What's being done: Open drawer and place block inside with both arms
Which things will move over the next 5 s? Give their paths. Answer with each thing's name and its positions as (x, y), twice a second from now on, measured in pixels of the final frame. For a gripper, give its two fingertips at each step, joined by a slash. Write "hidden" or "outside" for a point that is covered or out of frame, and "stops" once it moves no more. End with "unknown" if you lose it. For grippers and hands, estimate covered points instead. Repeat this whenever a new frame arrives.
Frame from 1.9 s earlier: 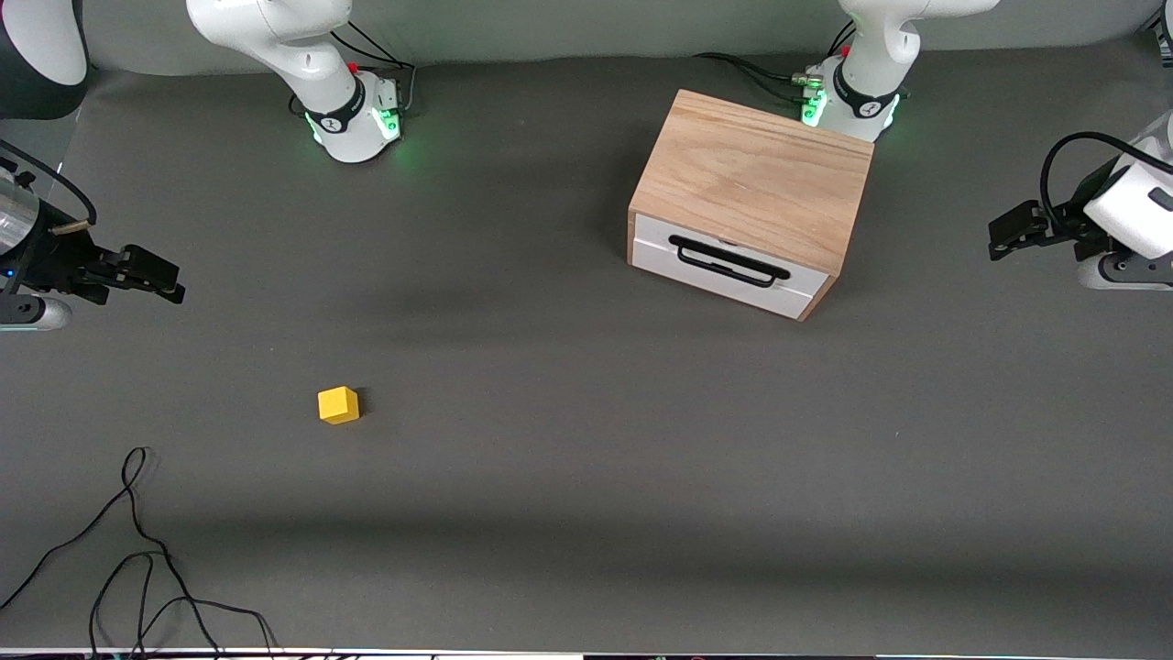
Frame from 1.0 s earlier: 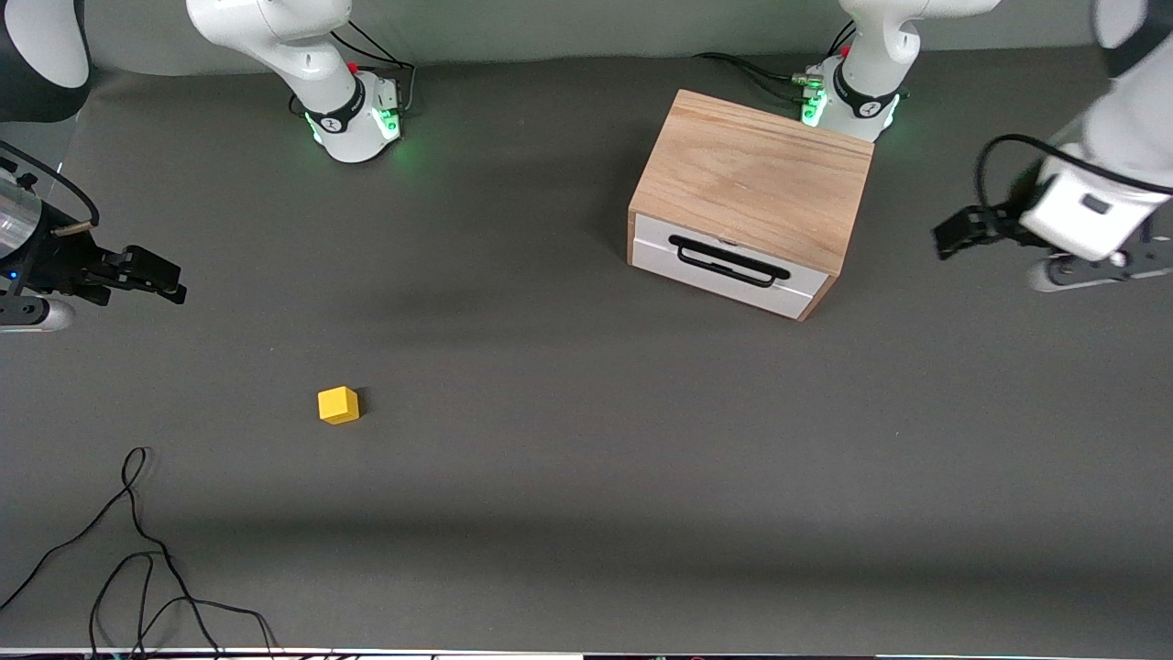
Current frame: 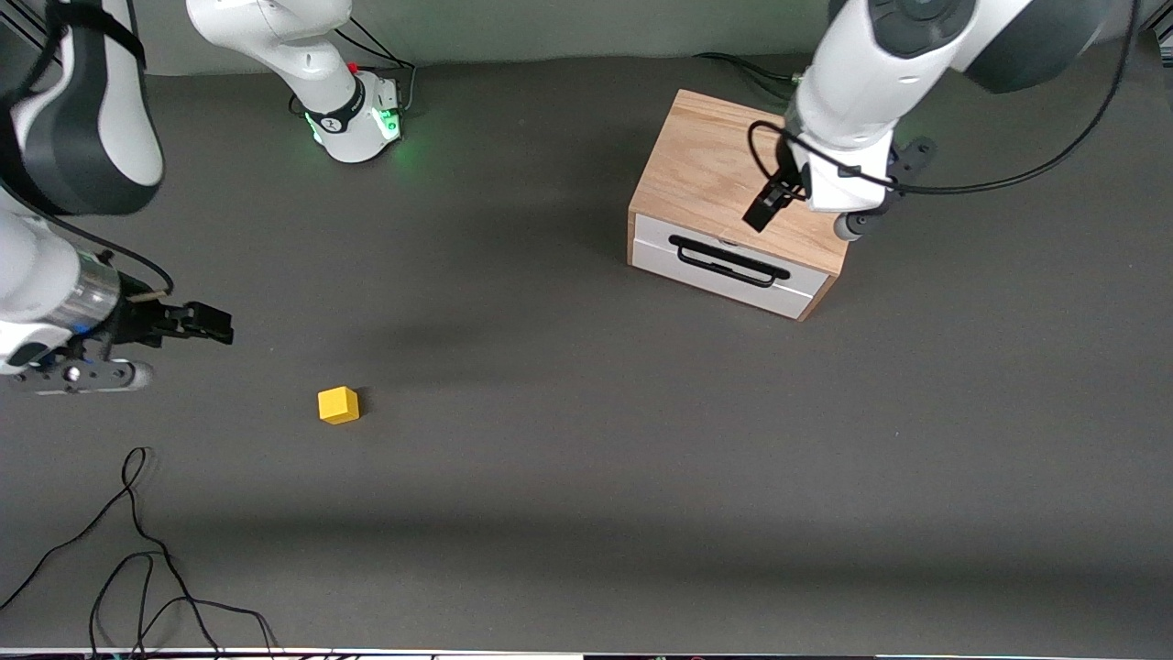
white-fronted wooden drawer: (739, 229) (739, 229) (739, 229) (739, 229) (739, 229) (739, 229) (739, 229) (735, 238) (732, 247) (727, 259) (723, 273)
robot's left gripper: (759, 220)/(803, 171) (716, 233)/(744, 175) (715, 285)/(739, 232) (712, 307)/(734, 256) (706, 307)/(727, 259) (708, 316)/(729, 269) (708, 320)/(729, 273) (705, 329)/(727, 282) (699, 349)/(721, 301) (693, 362)/(716, 315) (688, 373)/(711, 326)
robot's right gripper: (163, 340)/(228, 337) (225, 385)/(285, 380) (247, 404)/(303, 400) (257, 402)/(312, 398) (270, 404)/(322, 397) (273, 404)/(325, 397) (288, 399)/(337, 393) (306, 408)/(354, 401) stops

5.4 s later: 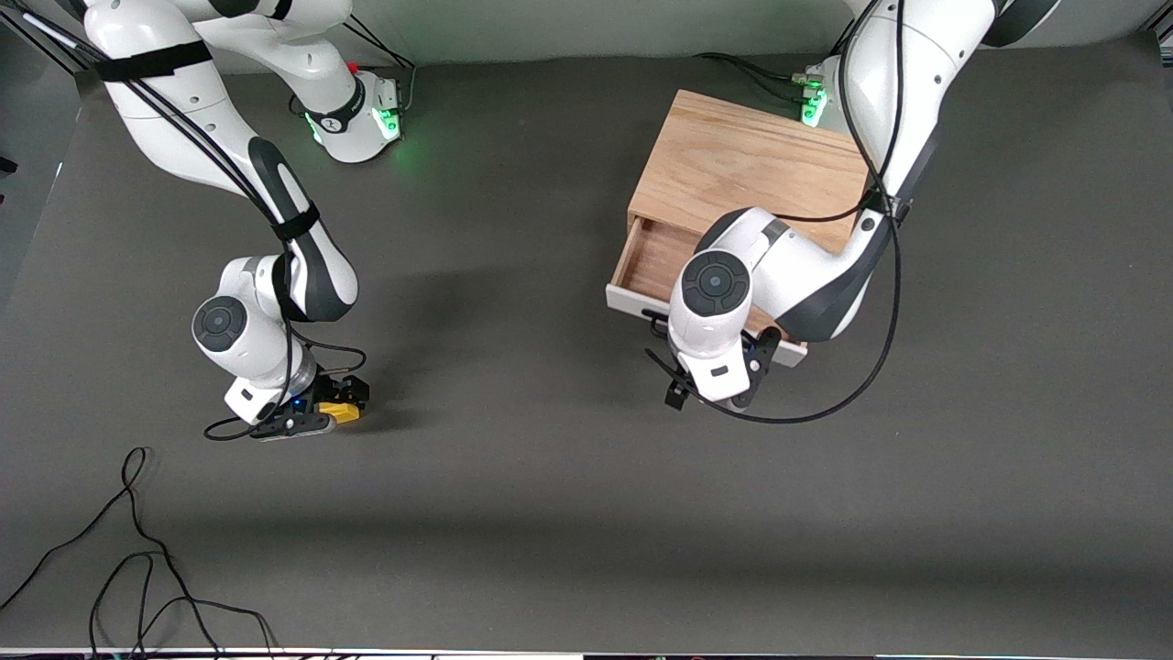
yellow block: (339, 405) (339, 405) (339, 405) (331, 402) (331, 396) (474, 335) hidden hidden hidden (682, 292) (682, 292)
robot's left gripper: (680, 395)/(704, 349) (683, 431)/(705, 382) (733, 388)/(765, 336) (908, 311)/(963, 267) (961, 248)/(1030, 229) (960, 228)/(1034, 220) (979, 233)/(1054, 231) (977, 231)/(1053, 232) (970, 238)/(1045, 240) (979, 231)/(1056, 233) (983, 250)/(1061, 251)
robot's right gripper: (313, 412)/(360, 405) (313, 410)/(360, 403) (321, 410)/(355, 405) (322, 411)/(350, 407) (317, 398)/(349, 396) (445, 331)/(480, 337) (637, 283)/(670, 289) (663, 287)/(693, 294) (667, 284)/(696, 292) (663, 274)/(713, 289) (644, 267)/(699, 284)

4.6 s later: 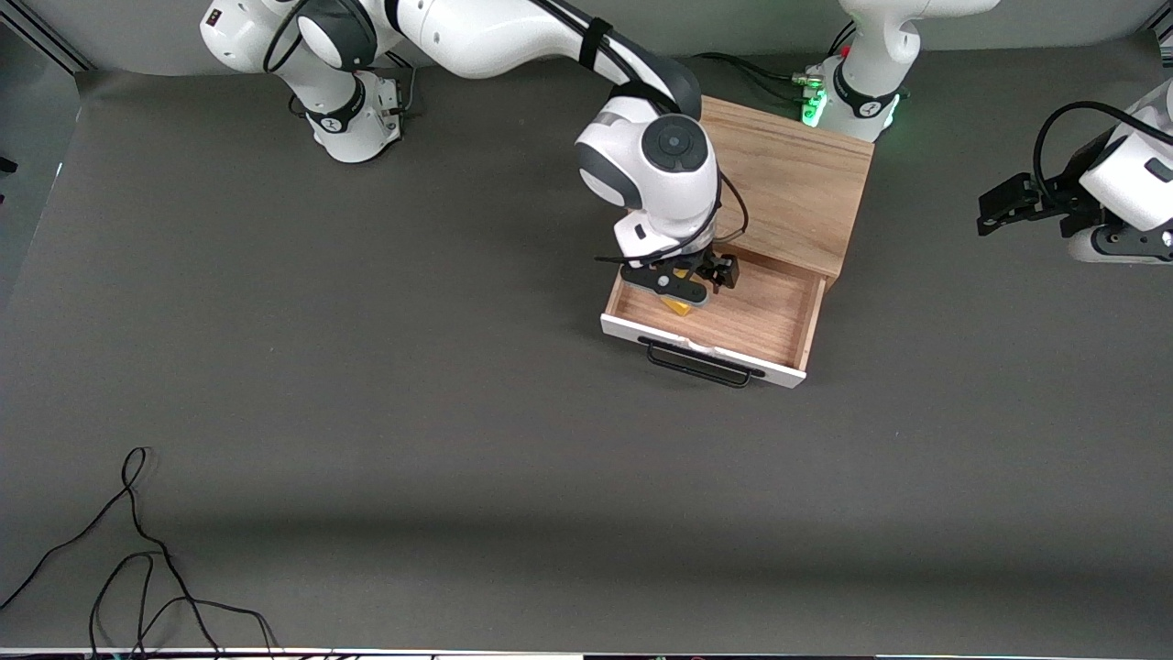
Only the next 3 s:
robot's left gripper: (983, 229)/(1060, 230) (982, 262)/(1060, 263) stops
robot's right gripper: (664, 273)/(714, 288) (614, 278)/(671, 295) (418, 303)/(480, 314) (220, 300)/(277, 309) (163, 283)/(222, 288) (162, 284)/(224, 285) (156, 276)/(220, 272)

